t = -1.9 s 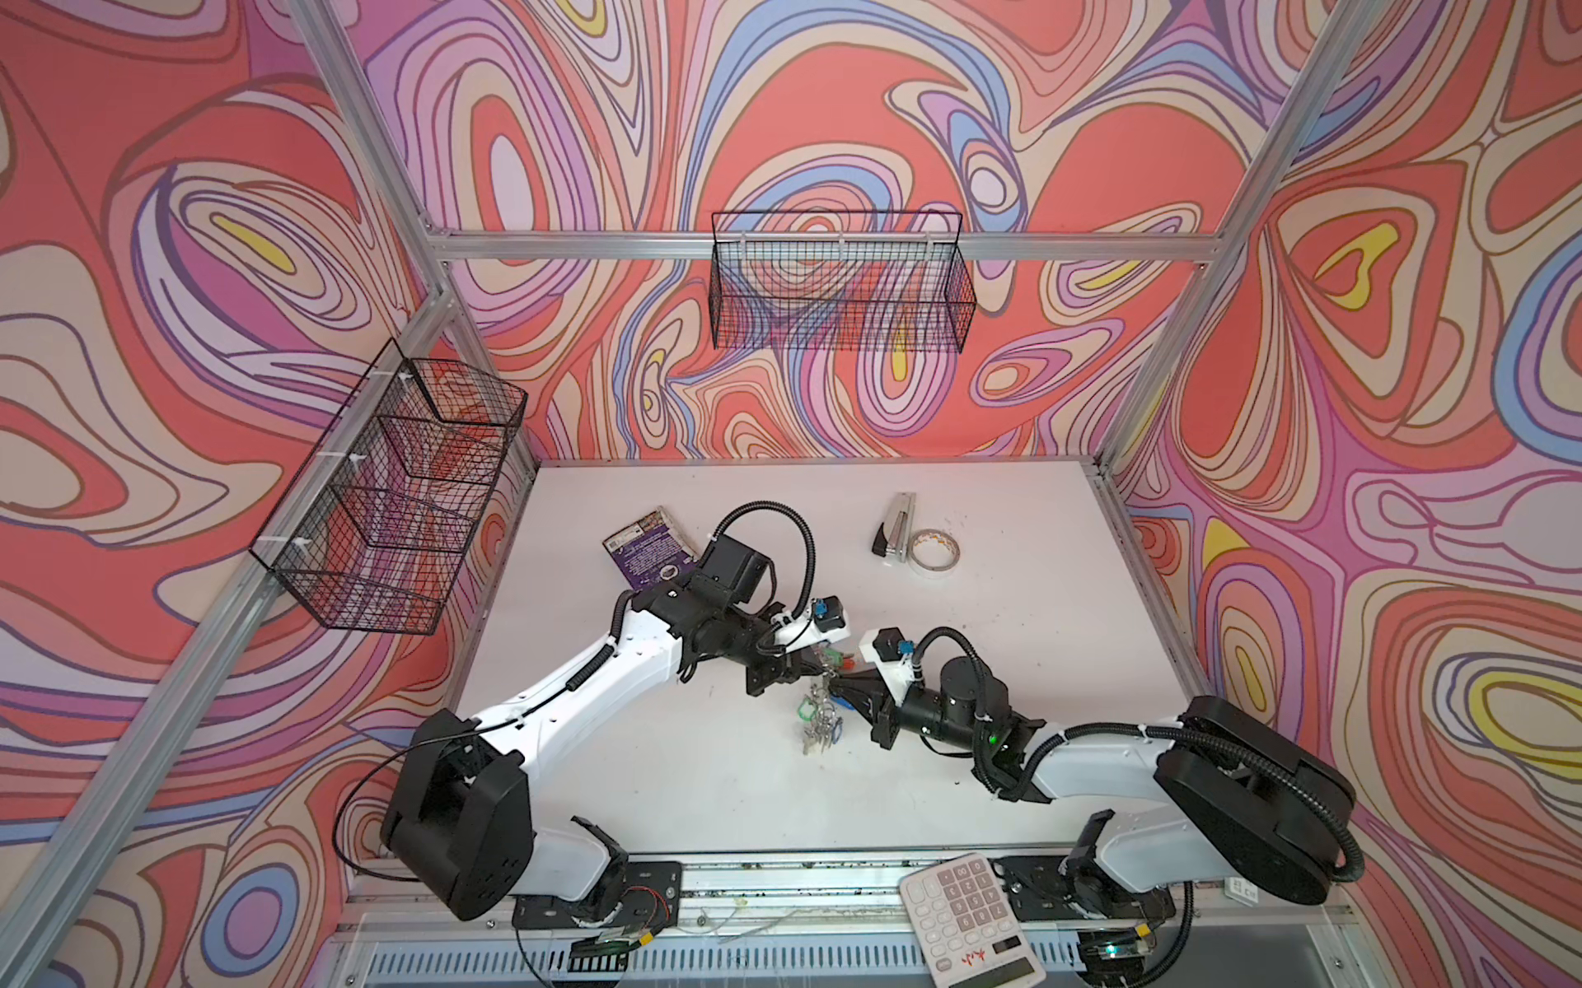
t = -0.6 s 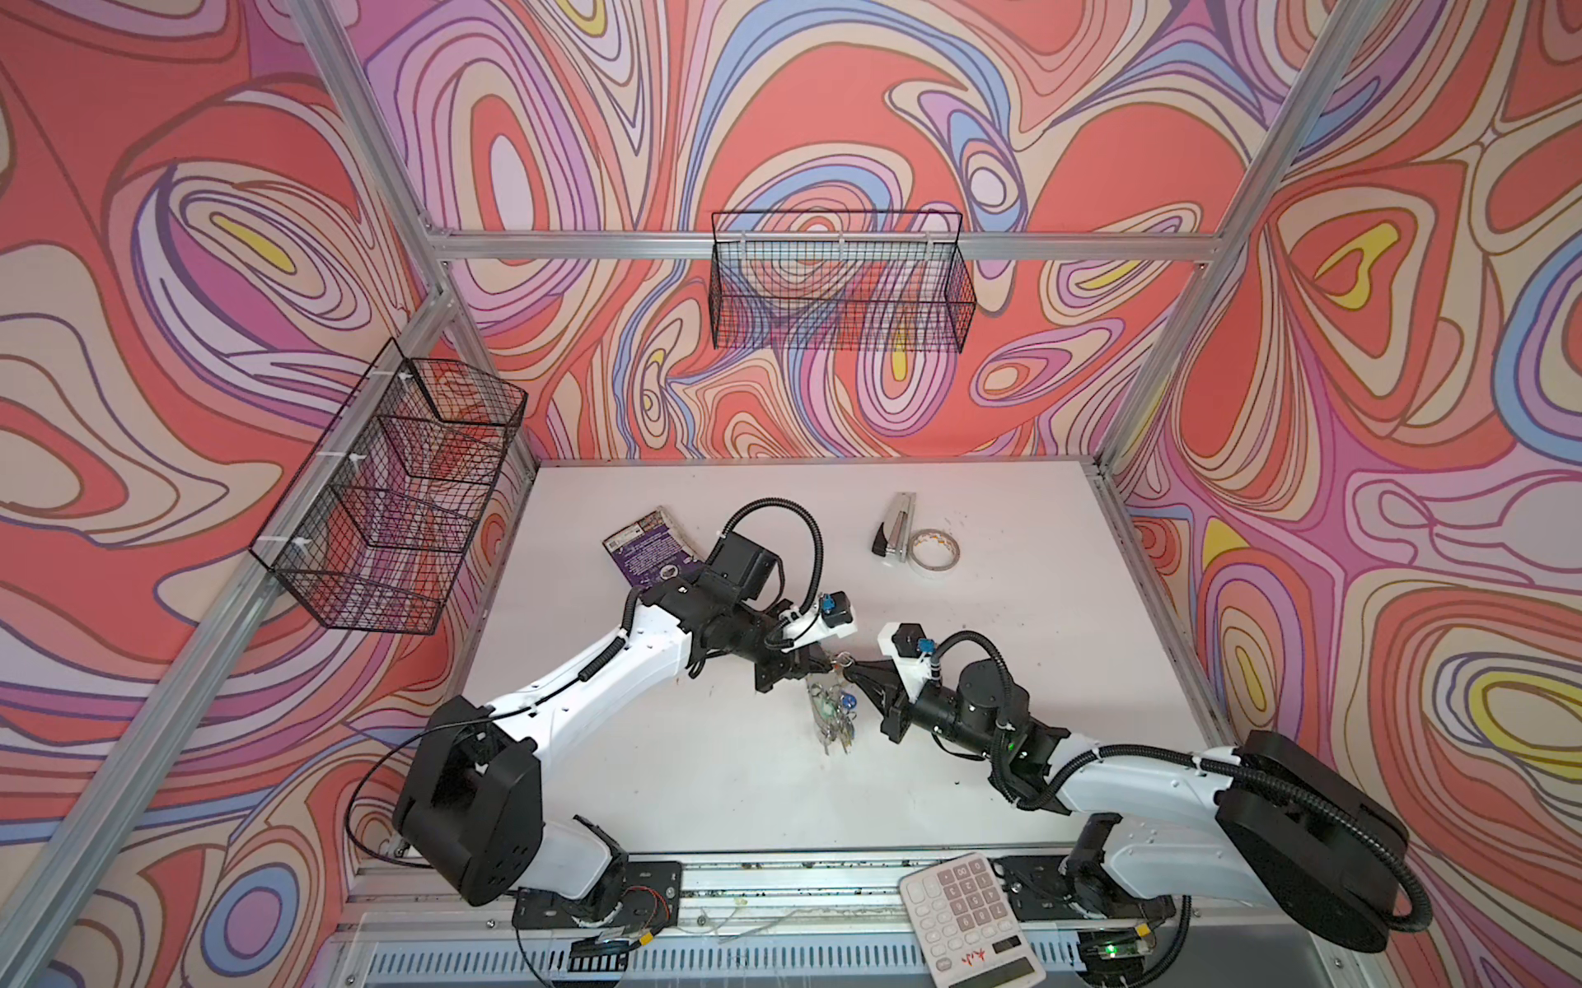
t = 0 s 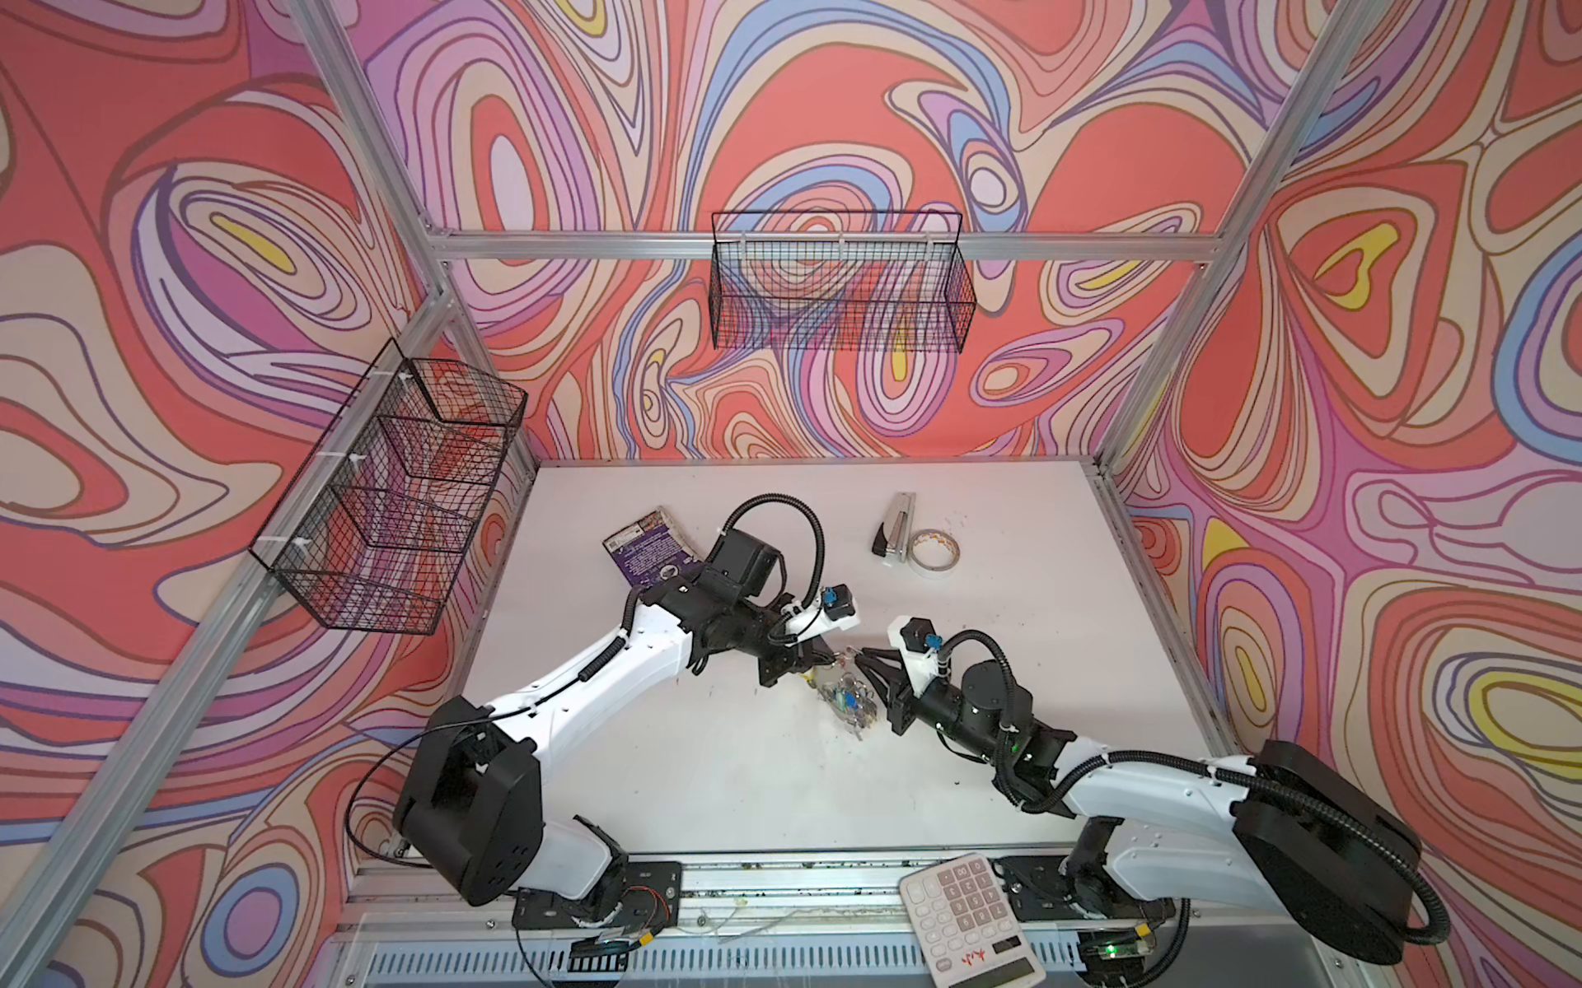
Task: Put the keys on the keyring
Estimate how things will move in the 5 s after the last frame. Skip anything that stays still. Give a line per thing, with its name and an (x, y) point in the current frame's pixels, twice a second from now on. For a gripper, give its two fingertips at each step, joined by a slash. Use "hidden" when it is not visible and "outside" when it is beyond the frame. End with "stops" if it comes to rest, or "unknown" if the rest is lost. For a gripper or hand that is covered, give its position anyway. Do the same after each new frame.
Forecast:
robot's left gripper: (832, 660)/(832, 660) (831, 654)/(831, 654) (832, 624)/(833, 624) (841, 683)/(841, 683) (838, 711)/(838, 711) (860, 696)/(861, 697) (866, 665)/(879, 680) (749, 591)/(804, 608) (634, 593)/(700, 590) (601, 587)/(664, 582) (588, 617)/(649, 613)
robot's right gripper: (857, 658)/(863, 653) (885, 635)/(916, 623) (903, 633)/(947, 624) (901, 632)/(948, 623) (895, 634)/(942, 624) (892, 635)/(944, 623) (892, 636)/(950, 621) (897, 590)/(947, 576) (1022, 558)/(1081, 578) (1048, 578)/(1106, 603) (1013, 577)/(1070, 589)

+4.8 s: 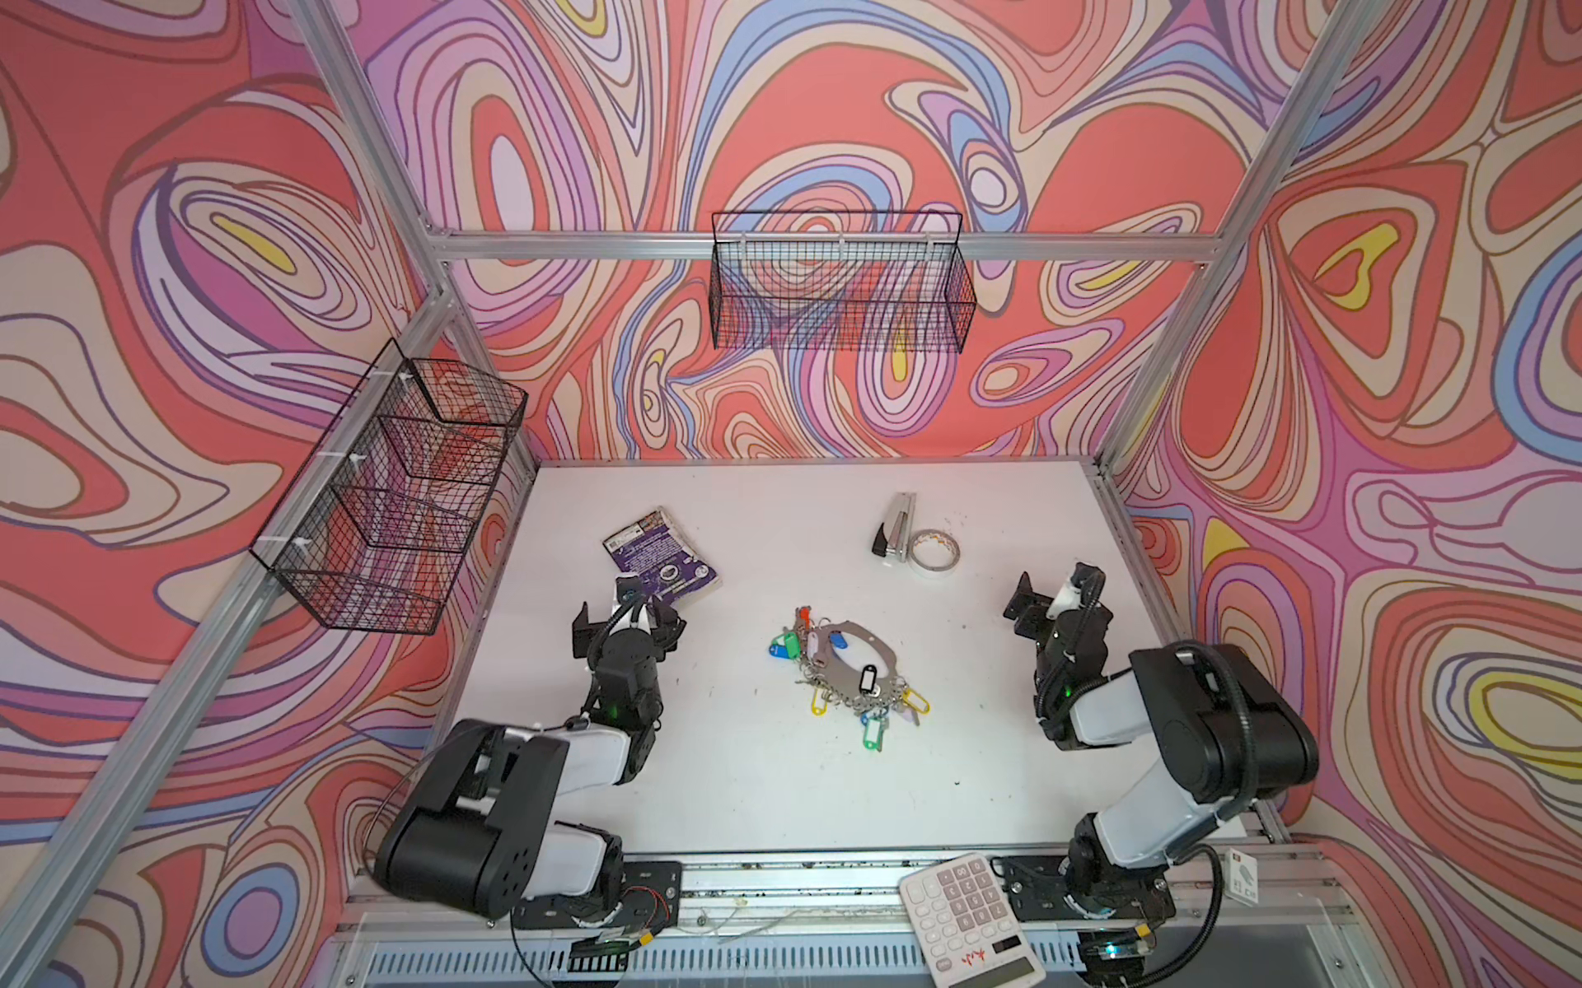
robot's right gripper: (1025, 576)/(1082, 593) (998, 565)/(1054, 571) stops

